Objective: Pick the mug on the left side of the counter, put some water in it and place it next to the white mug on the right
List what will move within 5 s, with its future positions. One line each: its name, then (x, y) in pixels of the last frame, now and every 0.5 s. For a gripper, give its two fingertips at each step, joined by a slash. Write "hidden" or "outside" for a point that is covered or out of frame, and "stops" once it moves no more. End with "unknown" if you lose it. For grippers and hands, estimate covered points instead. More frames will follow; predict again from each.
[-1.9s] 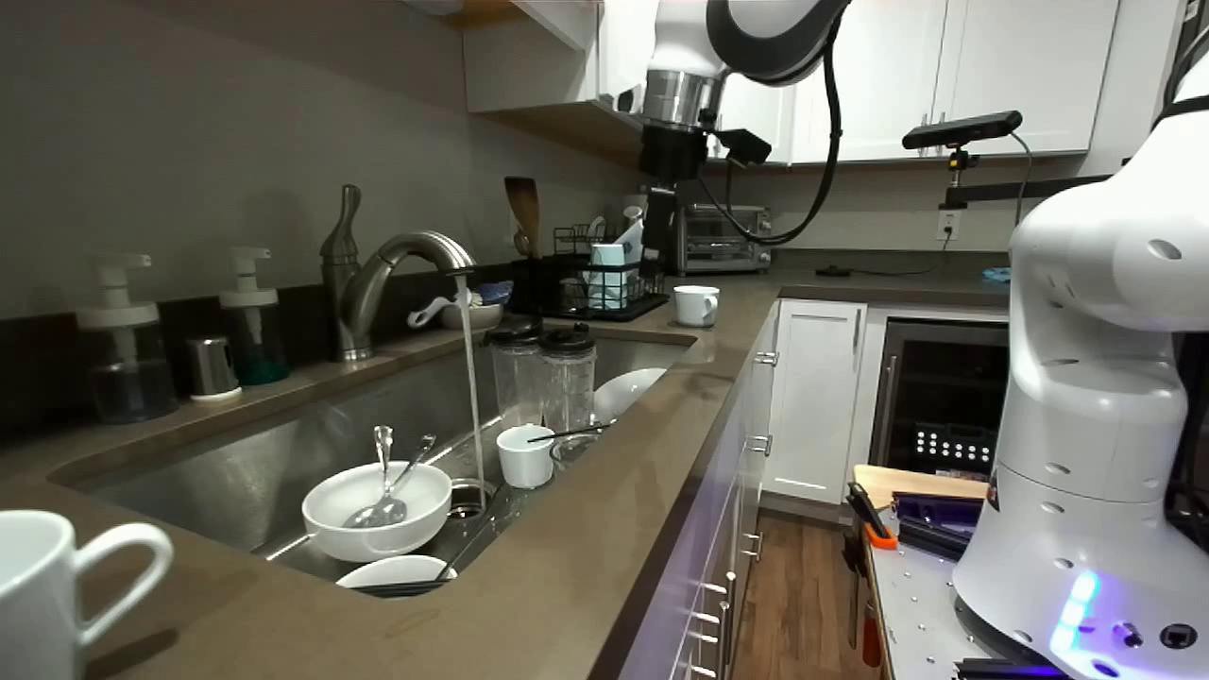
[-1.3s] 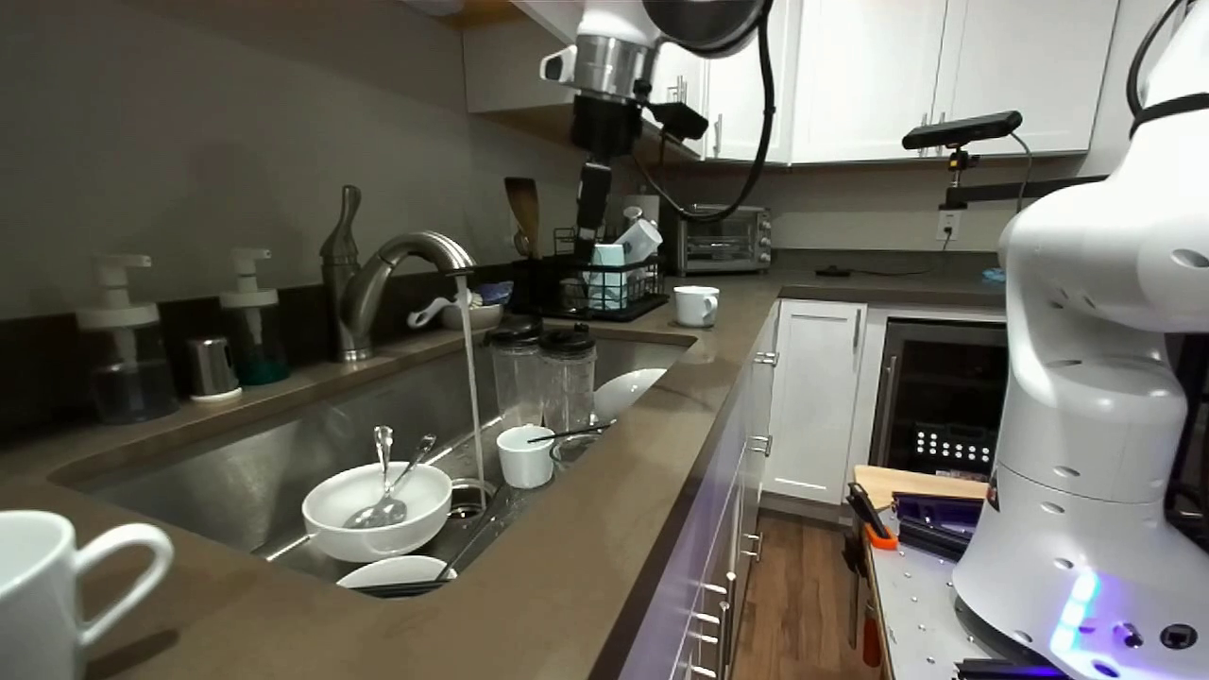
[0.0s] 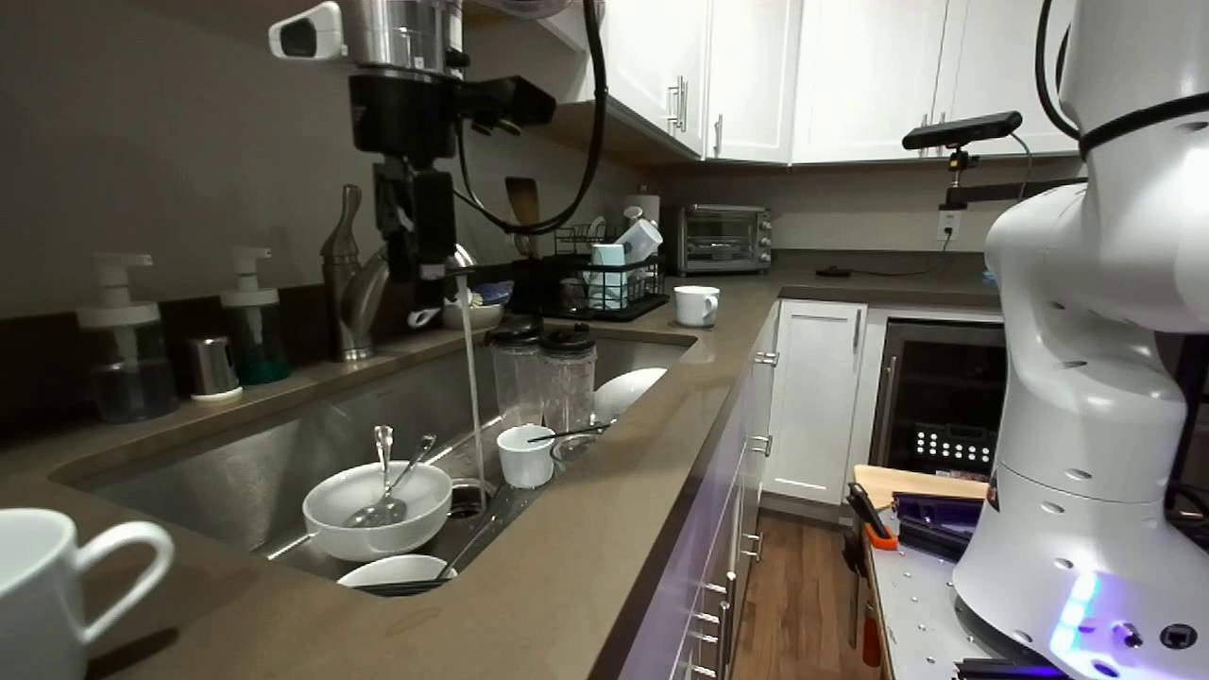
black robot gripper: (429, 308)/(402, 281) (416, 324)/(383, 295) (314, 397)/(261, 359) (302, 410)/(238, 370) (290, 437)/(218, 392) (277, 484)/(199, 433) (233, 513)/(150, 468) (189, 542)/(101, 504) (164, 569)/(73, 533) (161, 607)/(67, 566) (129, 650)/(41, 602)

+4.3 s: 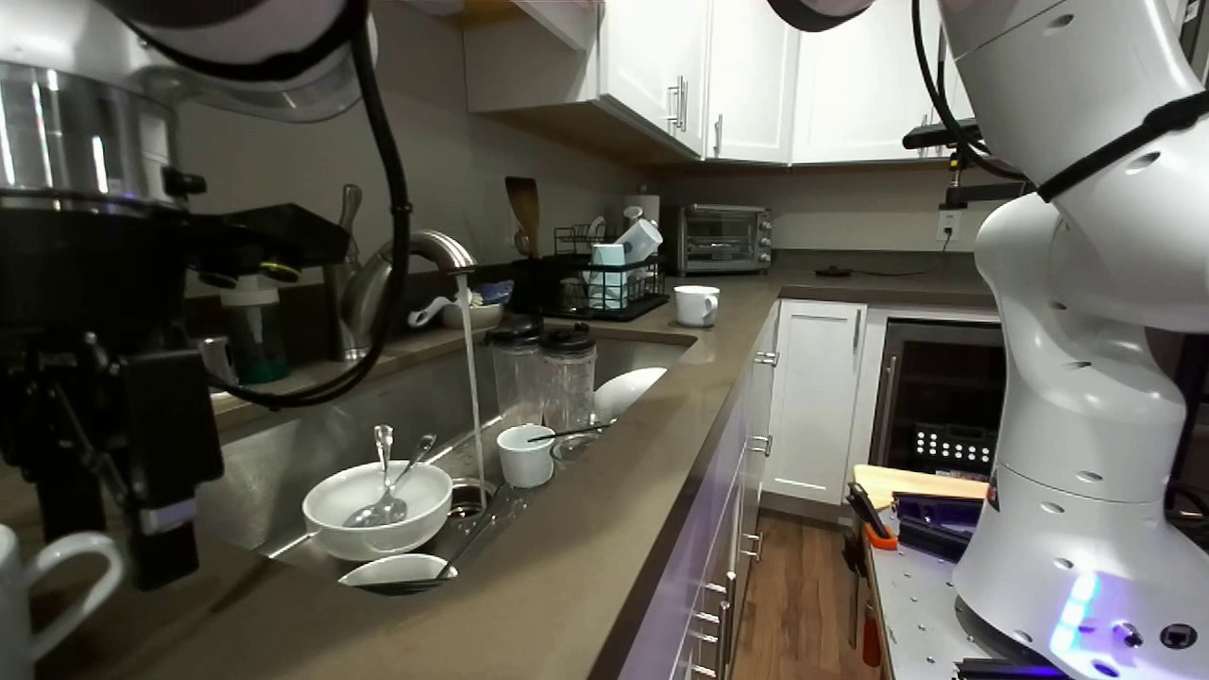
large white mug: (15, 608) (15, 608) hidden hidden hidden hidden (8, 627) (8, 619) (6, 613) (4, 596) (23, 563)
black robot gripper: (166, 582)/(76, 544) (156, 635)/(58, 590) (95, 665)/(21, 615) (32, 678)/(0, 650) (7, 678)/(0, 676) (7, 678)/(0, 678) (77, 627)/(60, 614) (90, 598)/(71, 584) (87, 588)/(68, 575) (80, 574)/(64, 561) (147, 569)/(132, 555)

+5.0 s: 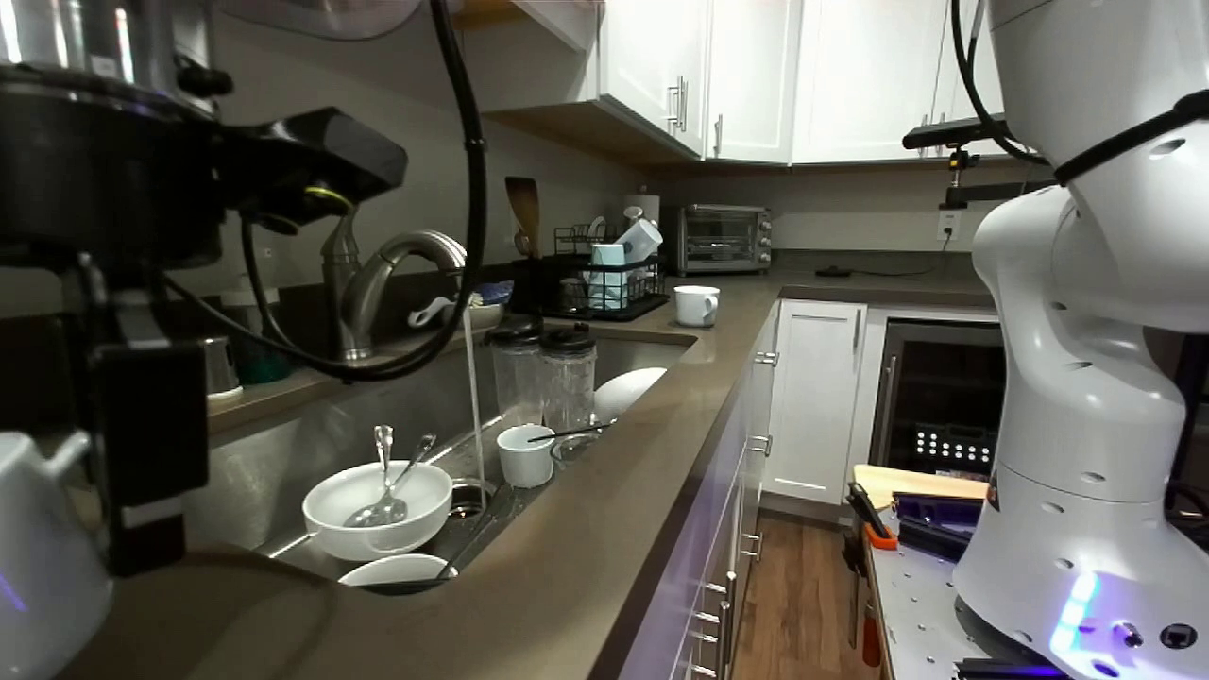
large white mug: (23, 563) (142, 518) (251, 451) (303, 415) (320, 408) (341, 398) (367, 384) (394, 371) (422, 361) (453, 353) (483, 346)
black robot gripper: (147, 569)/(132, 555) (295, 520)/(281, 509) (382, 461)/(370, 452) (408, 433)/(397, 425) (414, 430)/(404, 423) (425, 422)/(416, 415) (440, 408)/(432, 401) (456, 394)/(448, 388) (478, 384)/(470, 378) (505, 377)/(498, 371) (533, 370)/(525, 364)

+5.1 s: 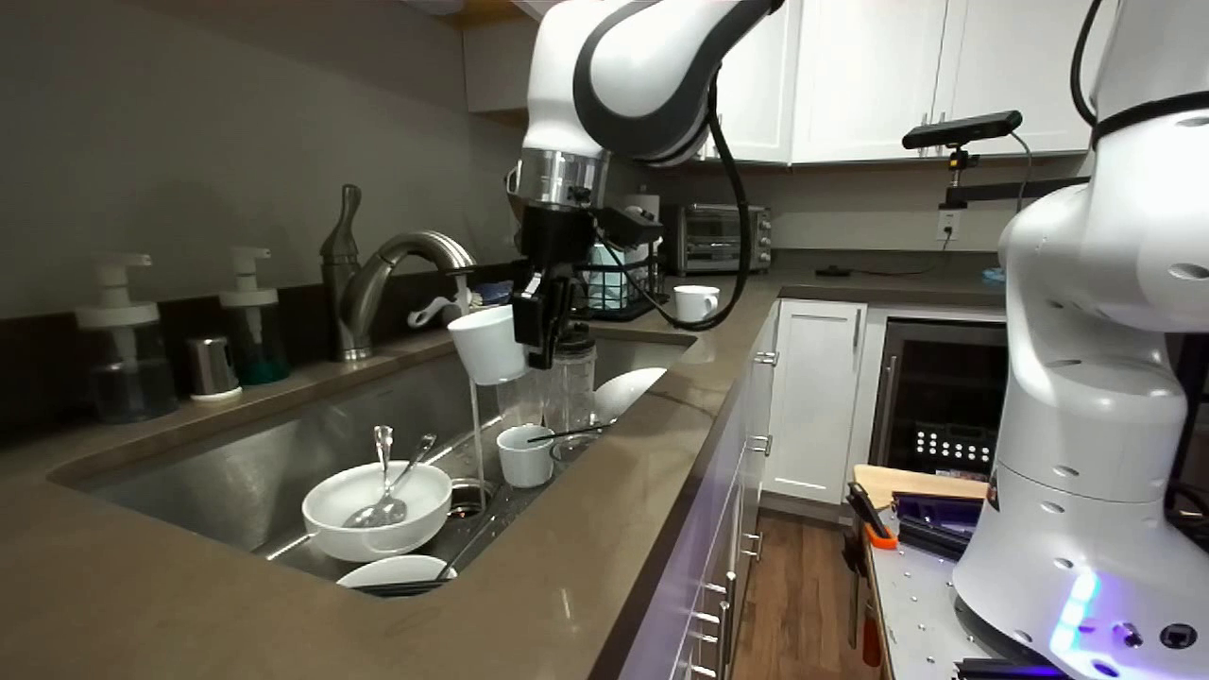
large white mug: (491, 344) (475, 328) (465, 327) (463, 329) (463, 329) (463, 329) (463, 329) (463, 329) (471, 338) (506, 357) (538, 342)
black robot gripper: (540, 368)/(533, 363) (517, 351)/(512, 345) (507, 349)/(501, 343) (504, 349)/(499, 344) (504, 349)/(499, 344) (504, 349)/(499, 344) (504, 349)/(499, 344) (504, 349)/(499, 344) (512, 359)/(507, 353) (548, 376)/(542, 370) (577, 362)/(572, 356)

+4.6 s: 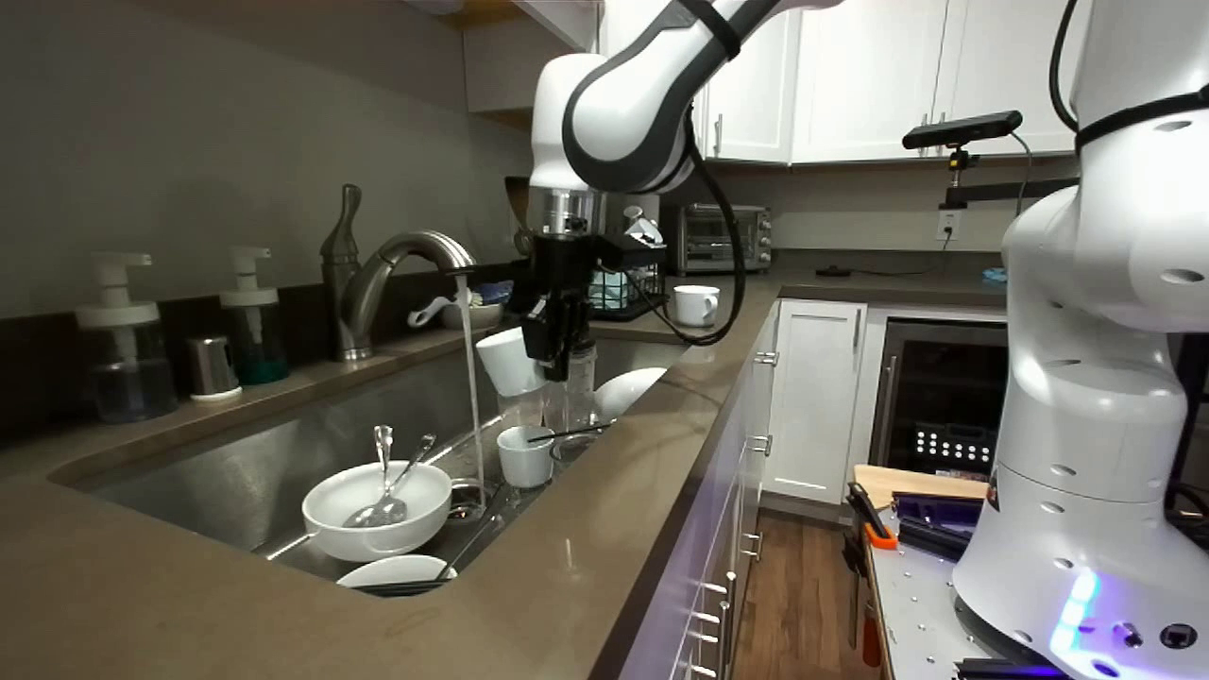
large white mug: (514, 361) (544, 337) (574, 314) (597, 309) (620, 304) (641, 301) (655, 304) (668, 306) (678, 306) stops
black robot gripper: (555, 380)/(550, 374) (583, 357)/(578, 351) (610, 334)/(606, 329) (630, 329)/(627, 324) (651, 324)/(648, 319) (669, 320)/(668, 316) (681, 323)/(681, 320) (692, 327)/(695, 323) stops

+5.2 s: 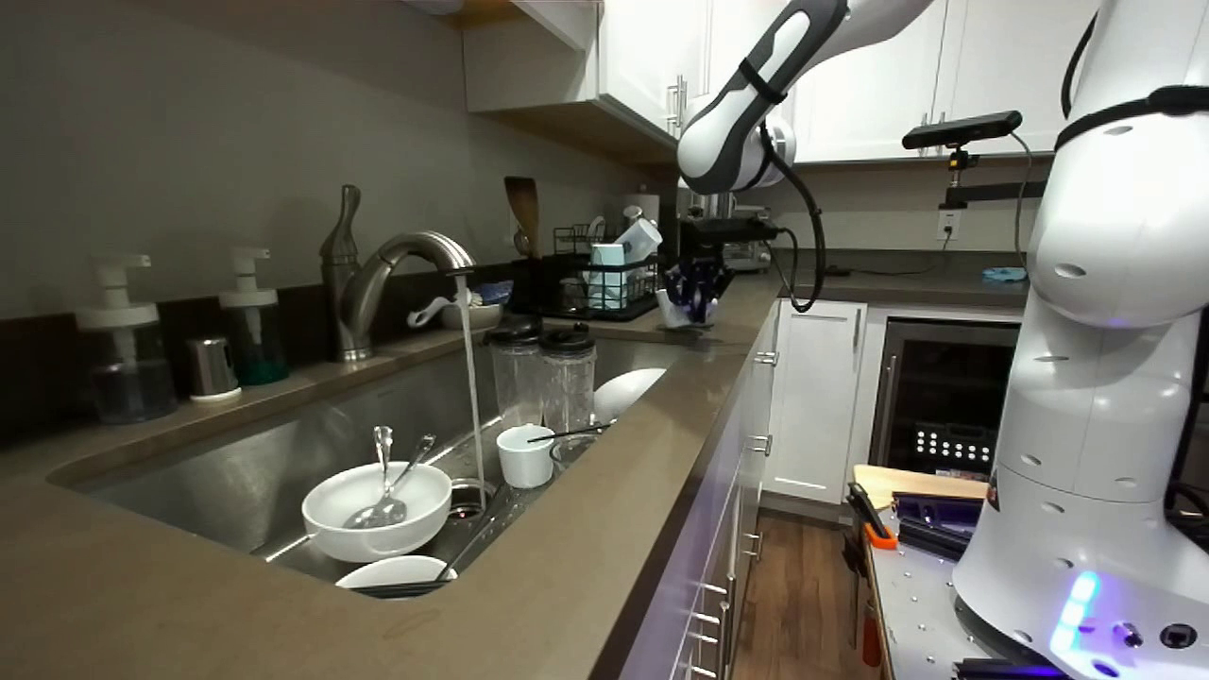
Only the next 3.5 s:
black robot gripper: (695, 323)/(701, 323) (697, 321)/(702, 321) (697, 320)/(703, 320) (695, 320)/(701, 320) (684, 323)/(691, 323) (670, 325)/(688, 325) (659, 318)/(695, 318) (657, 300)/(707, 300)

